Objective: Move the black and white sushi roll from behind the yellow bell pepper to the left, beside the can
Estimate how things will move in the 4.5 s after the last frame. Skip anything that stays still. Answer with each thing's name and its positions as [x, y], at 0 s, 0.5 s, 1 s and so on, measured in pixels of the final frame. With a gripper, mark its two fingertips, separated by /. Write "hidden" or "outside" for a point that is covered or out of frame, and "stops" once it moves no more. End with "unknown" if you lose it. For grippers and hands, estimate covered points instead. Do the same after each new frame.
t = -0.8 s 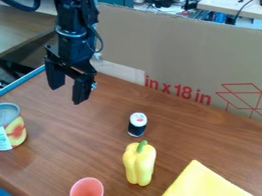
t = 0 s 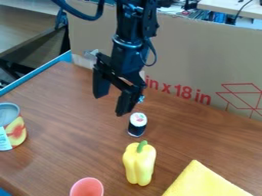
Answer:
black and white sushi roll: [137, 125] [137, 125] [137, 125] [136, 126] [109, 124] [70, 130] [48, 146] [31, 158] [33, 157] [34, 155]
black robot gripper: [101, 96]/[123, 114] [122, 107]/[142, 124] [124, 121]/[143, 136] [124, 129]/[140, 141] [100, 127]/[116, 138] [62, 134]/[78, 144] [39, 151]/[55, 160] [23, 160]/[40, 169] [34, 135]/[55, 150] [45, 110]/[70, 131]

